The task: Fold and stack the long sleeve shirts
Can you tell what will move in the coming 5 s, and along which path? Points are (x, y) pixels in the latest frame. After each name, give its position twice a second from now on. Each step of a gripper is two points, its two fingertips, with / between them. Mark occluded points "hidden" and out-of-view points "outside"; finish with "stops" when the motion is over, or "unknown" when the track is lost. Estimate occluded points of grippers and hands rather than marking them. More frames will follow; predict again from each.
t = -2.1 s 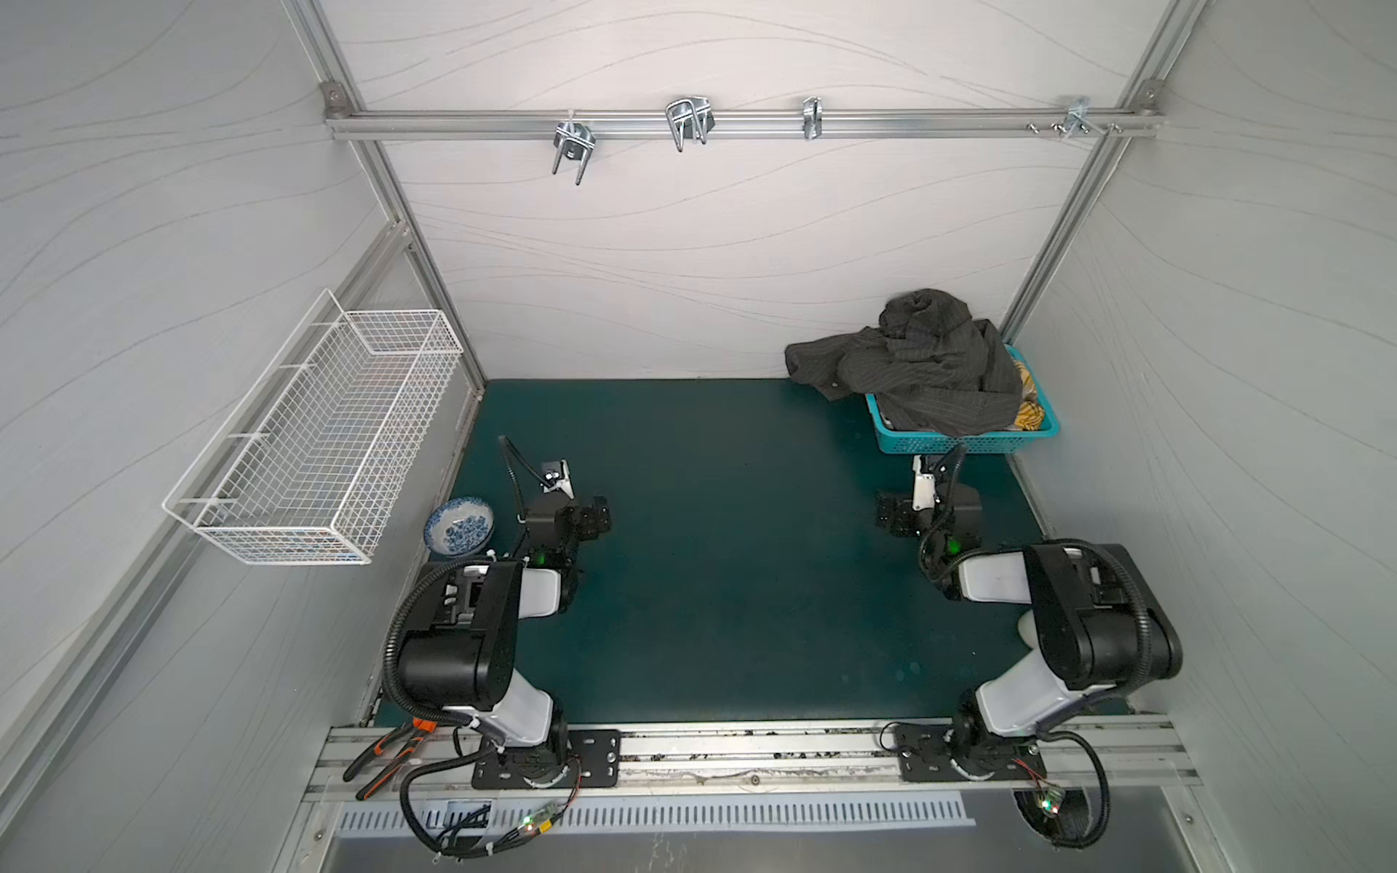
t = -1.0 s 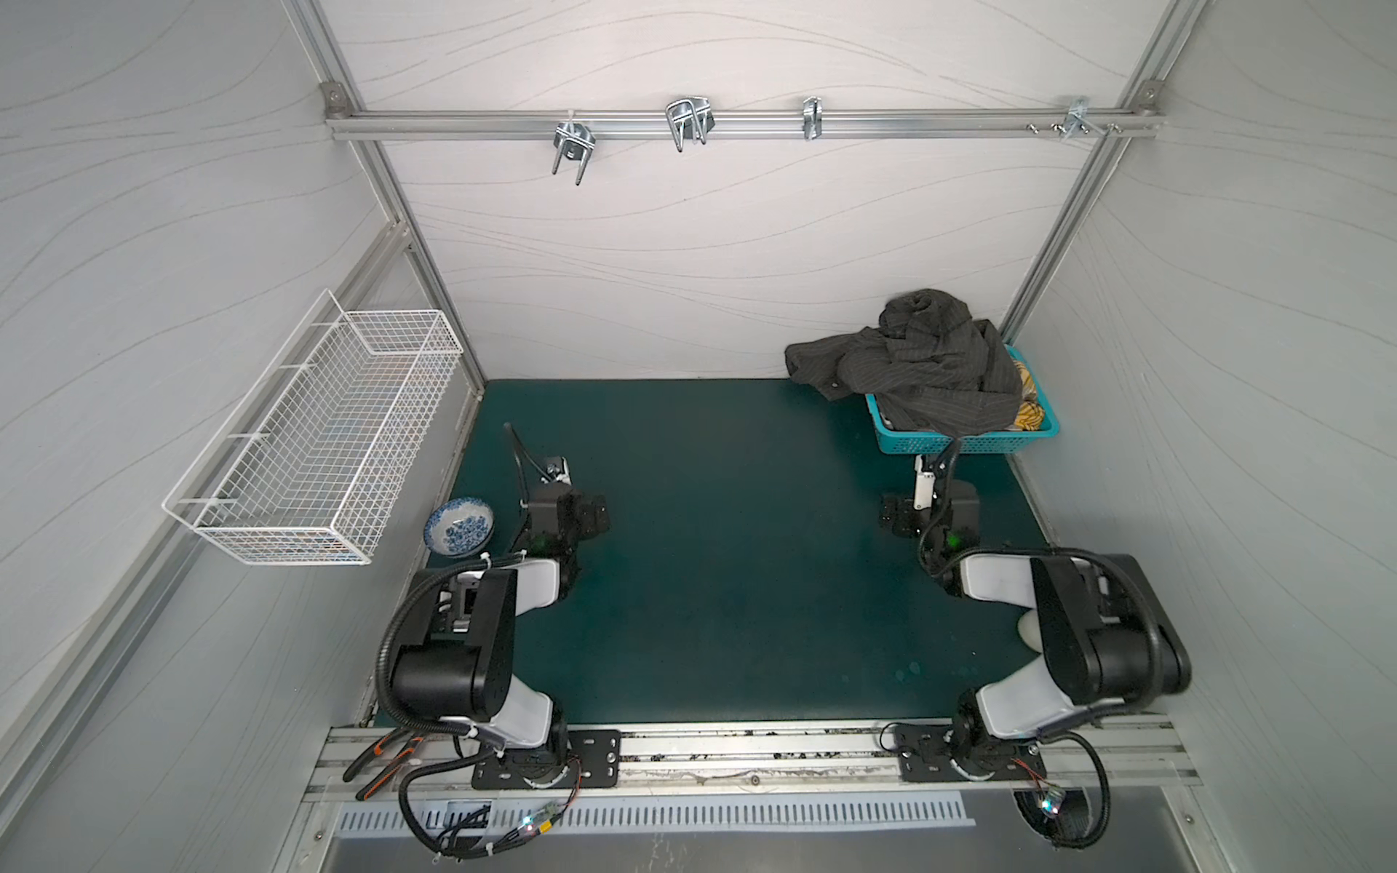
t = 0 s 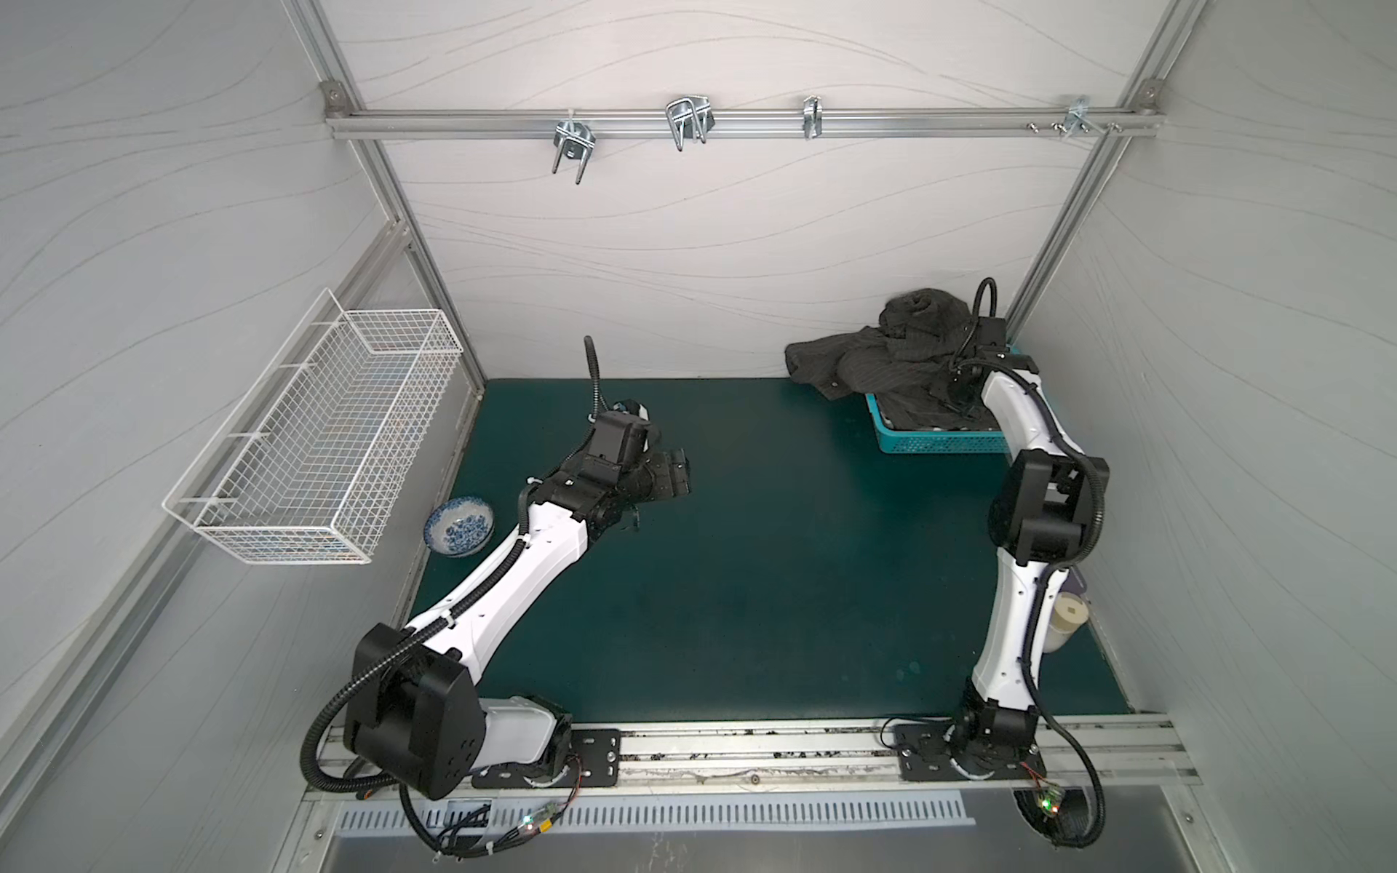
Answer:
dark gray long sleeve shirt: (919, 362) (895, 348) (796, 422) (778, 483) (784, 488) (788, 482) (778, 474) (733, 459) (710, 482) stops
black and white checkered shirt: hidden (932, 402) (859, 461) (858, 483) (860, 478) (857, 471) (851, 469) (856, 459) (926, 434) (937, 440) (947, 433)
left gripper: (659, 480)/(688, 474) (652, 487)/(679, 479) (633, 526)/(659, 513) (678, 521)/(700, 504) (729, 506)/(748, 488) (767, 504)/(781, 487) (739, 528)/(747, 523) (640, 506)/(647, 501) (618, 553)/(625, 548) stops
right gripper: (954, 382)/(971, 384) (945, 342)/(953, 344) (856, 378)/(862, 382) (790, 401)/(804, 416) (831, 441)/(849, 463) (879, 479)/(900, 505) (877, 467)/(892, 487) (929, 379)/(935, 384) (968, 336)/(982, 344) (921, 418)/(944, 435) (900, 465)/(917, 481)

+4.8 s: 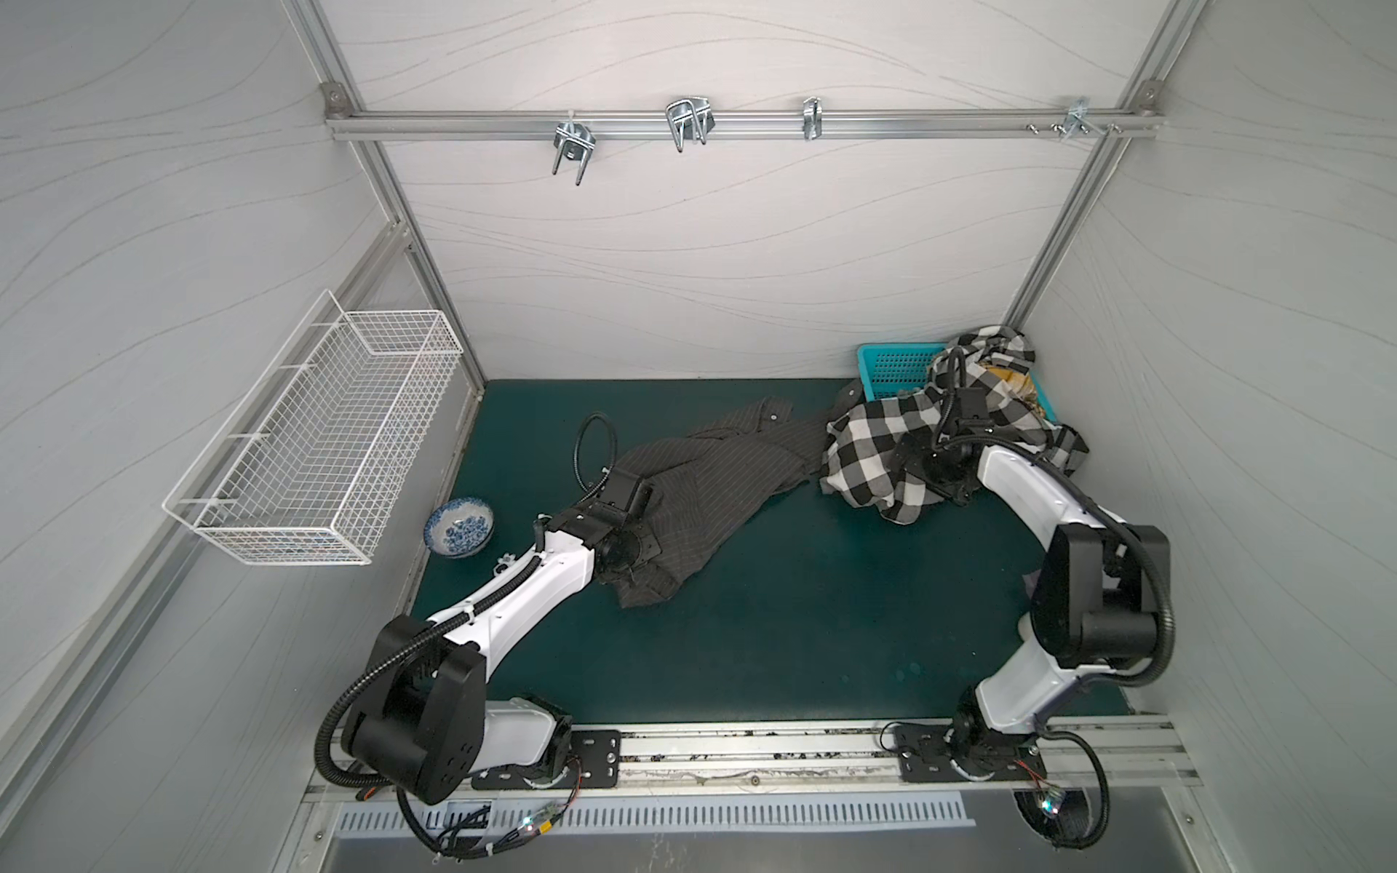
dark gray long sleeve shirt: (707, 485) (708, 485) (712, 485) (716, 485) (725, 487) (725, 495) (733, 504) (774, 516) (808, 527) (811, 530) (774, 505)
left gripper: (622, 561)/(629, 557) (626, 558)/(632, 554) (633, 557)/(640, 552) (642, 557)/(648, 552) (659, 561)/(666, 557) (628, 579)/(646, 559) (610, 590)/(639, 558) (648, 571)/(677, 544) (687, 551)/(712, 530) (726, 525)/(737, 516) (672, 465)/(678, 458)
right gripper: (901, 458)/(923, 482) (911, 449)/(921, 457) (969, 334)/(976, 338) (950, 360)/(965, 367) (915, 310)/(943, 321) (803, 464)/(821, 472) (729, 583)/(738, 590) (807, 564)/(814, 570) (870, 552)/(877, 558) (878, 570)/(885, 577) (865, 526)/(873, 533)

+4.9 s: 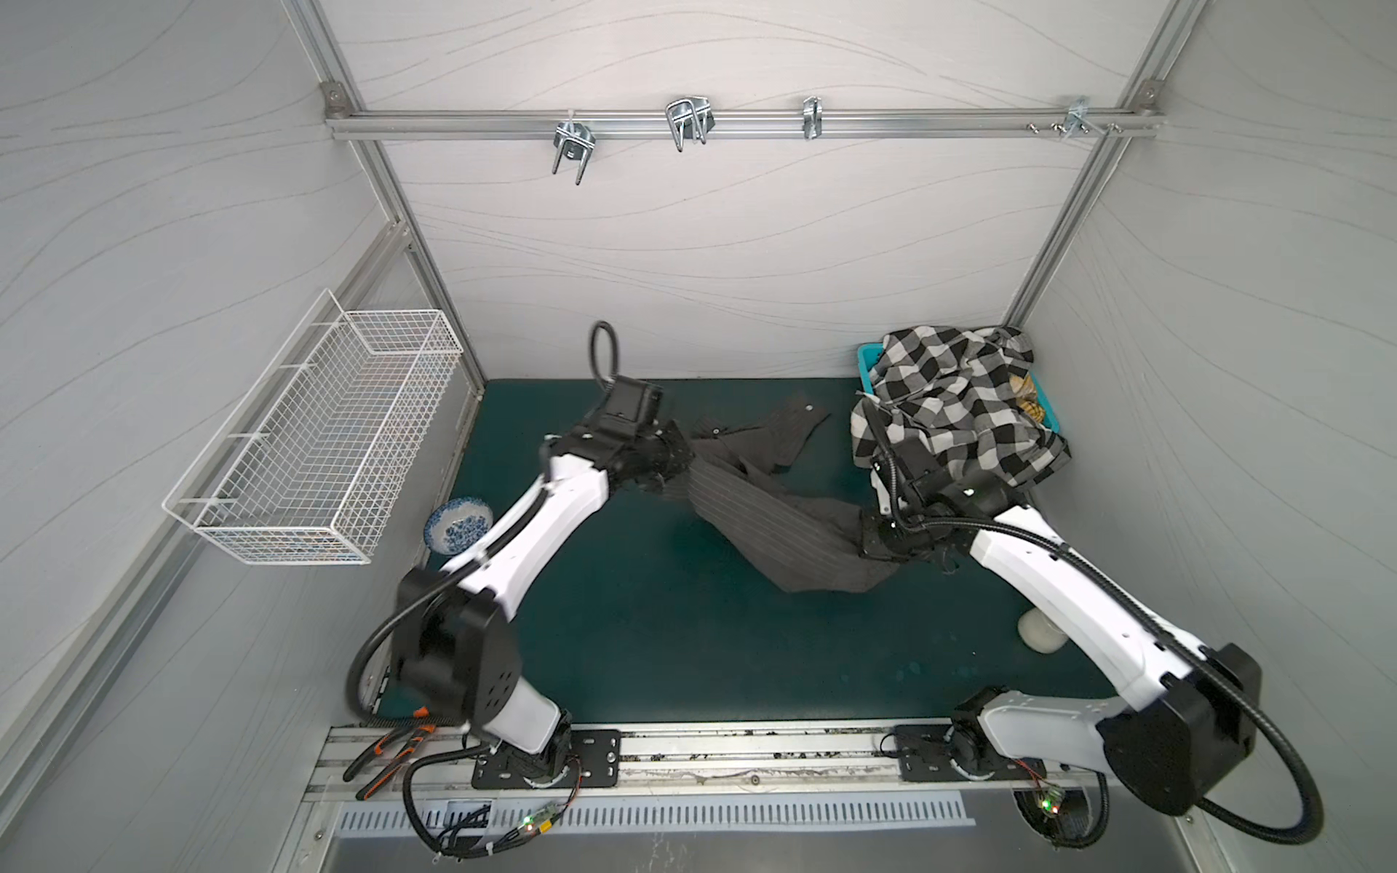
dark gray long sleeve shirt: (777, 506) (761, 498) (745, 489) (735, 489) (736, 489) (744, 531) (752, 525) (745, 516) stops
left gripper: (679, 465)/(685, 458) (643, 464)/(651, 458) (607, 463)/(616, 458) (588, 551)/(623, 520) (567, 556)/(600, 524) (576, 551)/(603, 520) (590, 560)/(613, 534) (591, 565)/(618, 539) (594, 588)/(622, 558) (624, 598)/(650, 569) (679, 577)/(698, 552)
right gripper: (869, 535)/(875, 541) (851, 490)/(864, 501) (833, 446)/(852, 461) (719, 557)/(742, 577) (701, 547)/(715, 556) (728, 546)/(736, 553) (795, 465)/(802, 472) (802, 409)/(819, 423) (765, 457)/(786, 478) (733, 508)/(749, 528) (802, 485)/(812, 496)

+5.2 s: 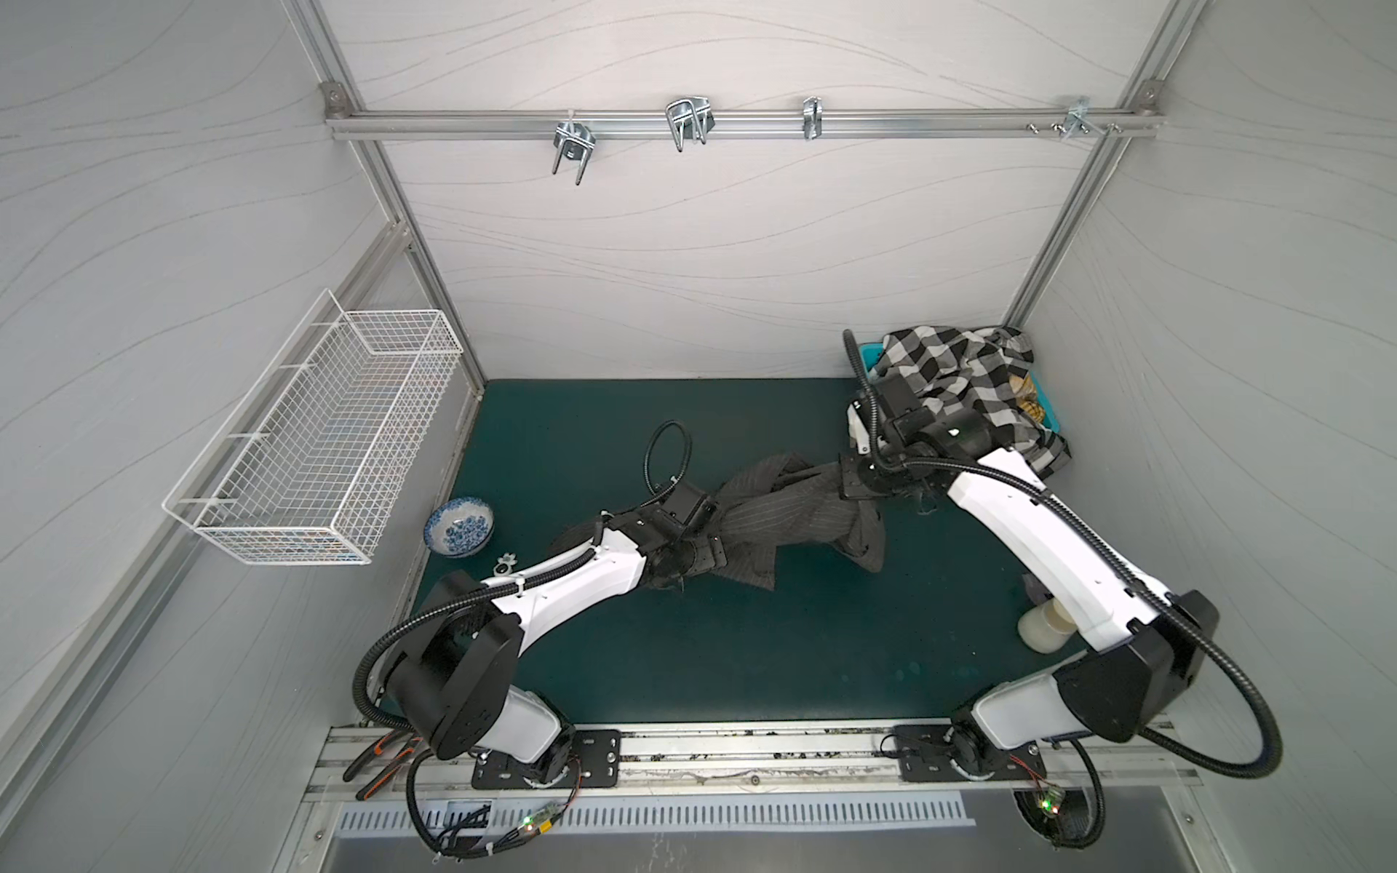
dark gray long sleeve shirt: (747, 517) (760, 517) (768, 517) (767, 519) (765, 521) (764, 522) (764, 522) (729, 477) (698, 435) (658, 479) (650, 489)
left gripper: (703, 567)/(718, 543) (709, 548)/(727, 524) (707, 548)/(723, 526) (671, 556)/(688, 534) (635, 565)/(654, 541) (615, 568)/(636, 542) (618, 547)/(627, 539) (597, 383)/(604, 378) (555, 461)/(562, 454) (568, 597)/(577, 590) (572, 624)/(581, 618)
right gripper: (845, 469)/(851, 476) (847, 439)/(853, 445) (864, 426)/(871, 432) (864, 429)/(871, 435) (864, 432)/(871, 439) (864, 434)/(871, 441) (864, 436)/(871, 443) (862, 361)/(869, 368) (903, 423)/(910, 430) (830, 478)/(849, 496) (779, 468)/(798, 489)

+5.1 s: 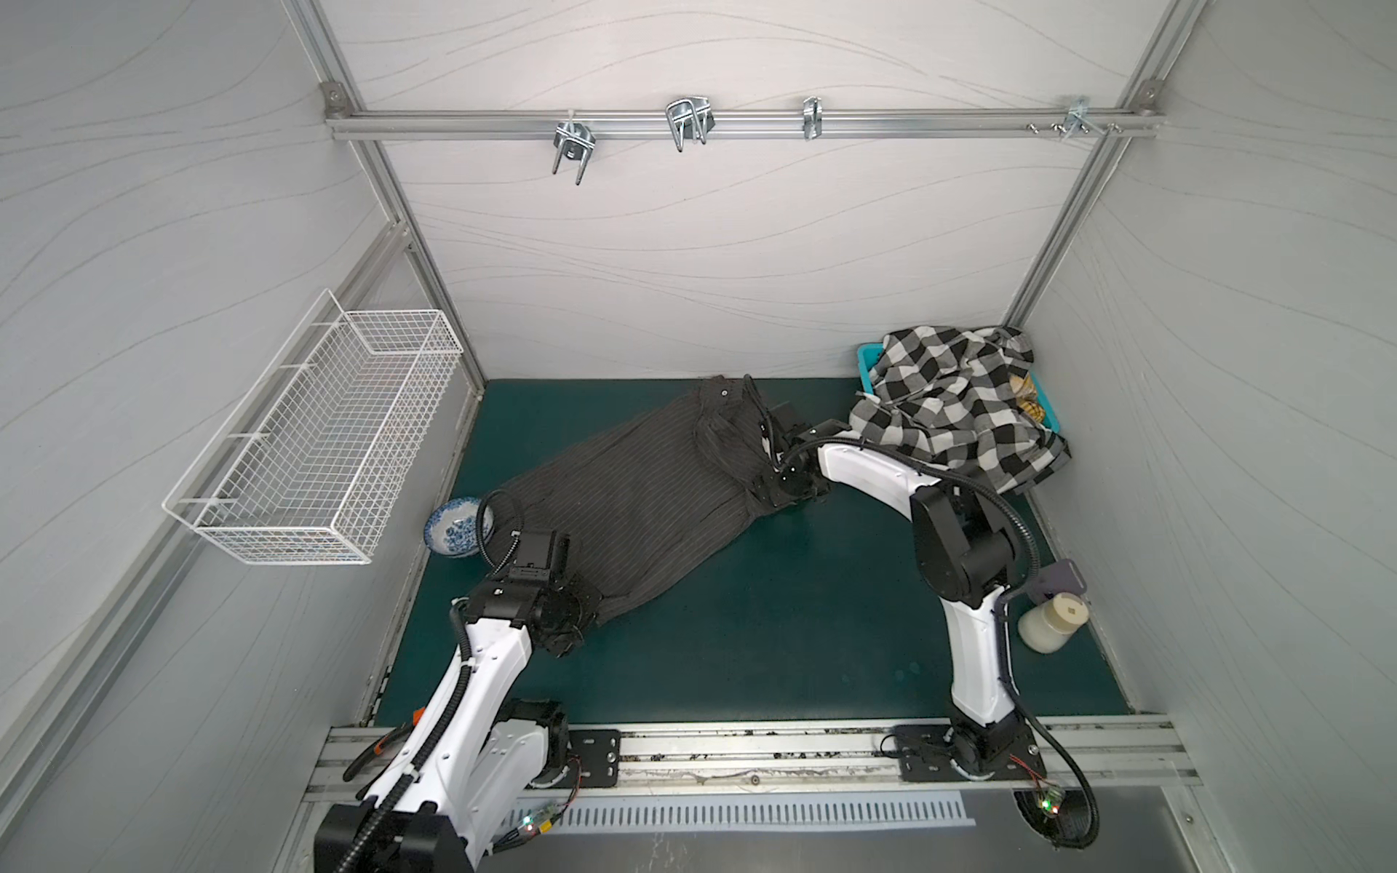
dark gray long sleeve shirt: (650, 489) (664, 489) (696, 488) (723, 485) (716, 519) (749, 378) (725, 510) (734, 521) (733, 479) (725, 476) (718, 483)
left gripper: (572, 624)/(581, 618) (575, 606)/(584, 600) (576, 564)/(585, 558) (559, 535)/(567, 528) (587, 578)/(596, 572) (541, 308)/(548, 301) (563, 581)/(572, 574) (585, 560)/(594, 553) (578, 517)/(586, 511) (563, 541)/(571, 534) (558, 572)/(567, 566)
right gripper: (771, 463)/(788, 485) (806, 467)/(814, 475) (868, 482)/(874, 488) (904, 502)/(910, 509) (853, 530)/(860, 537) (969, 314)/(976, 321) (906, 523)/(912, 530) (840, 536)/(847, 542) (847, 496)/(853, 502) (861, 485)/(867, 491) (862, 485)/(868, 491)

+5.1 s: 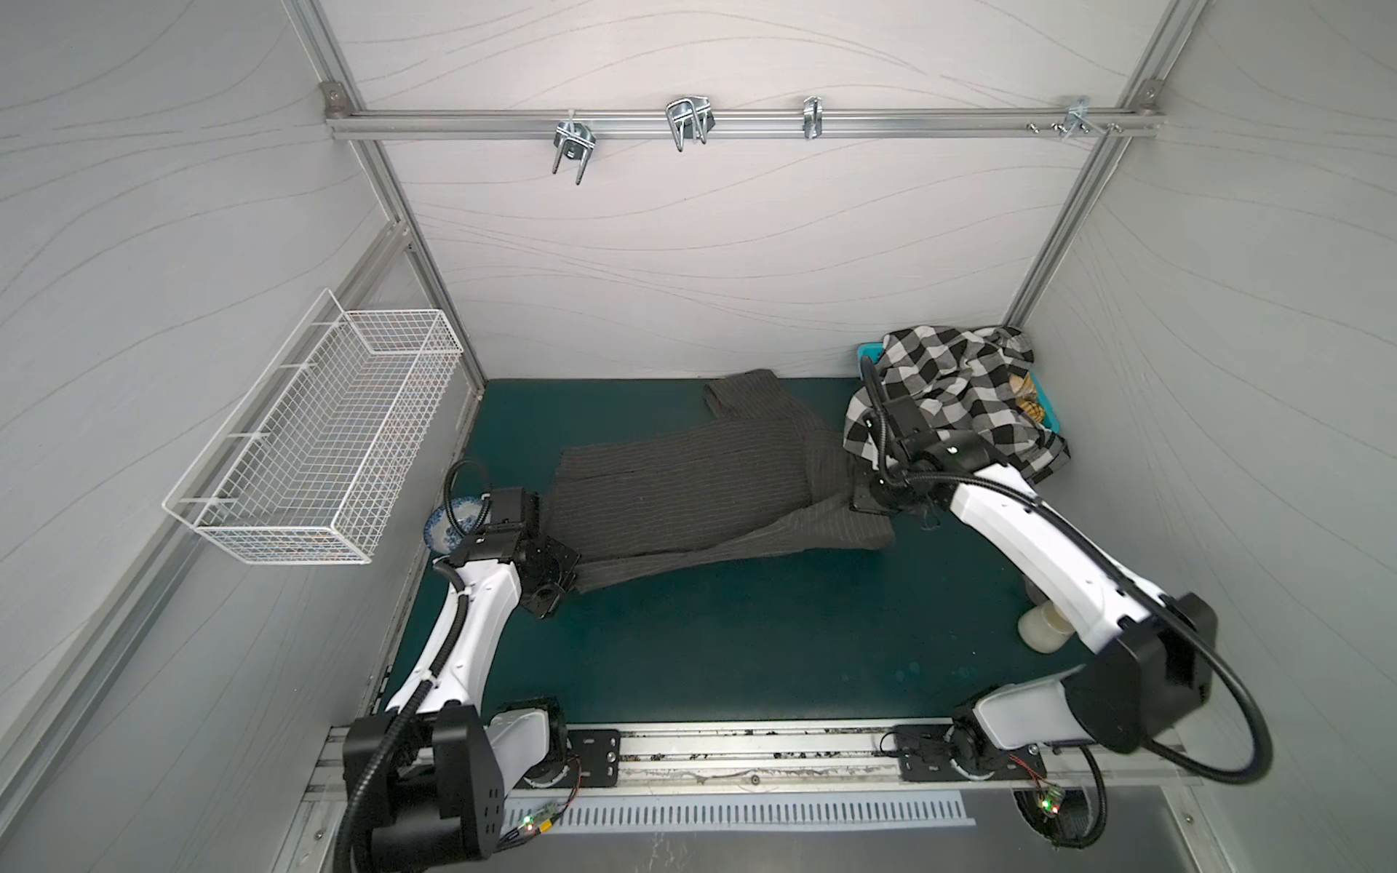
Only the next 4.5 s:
dark gray long sleeve shirt: (716, 485) (716, 491) (716, 491) (716, 491) (716, 491) (716, 492) (722, 501) (729, 511) stops
left gripper: (557, 581)/(565, 574) (550, 575)/(577, 535) (558, 564)/(586, 525) (581, 570)/(607, 537) stops
right gripper: (862, 485)/(869, 491) (823, 462)/(837, 473) (822, 474)/(840, 486) (838, 509)/(853, 517) (835, 481)/(847, 490) (834, 485)/(843, 493) (838, 518)/(849, 526) (834, 496)/(854, 508) (835, 472)/(853, 482) (847, 472)/(857, 478)

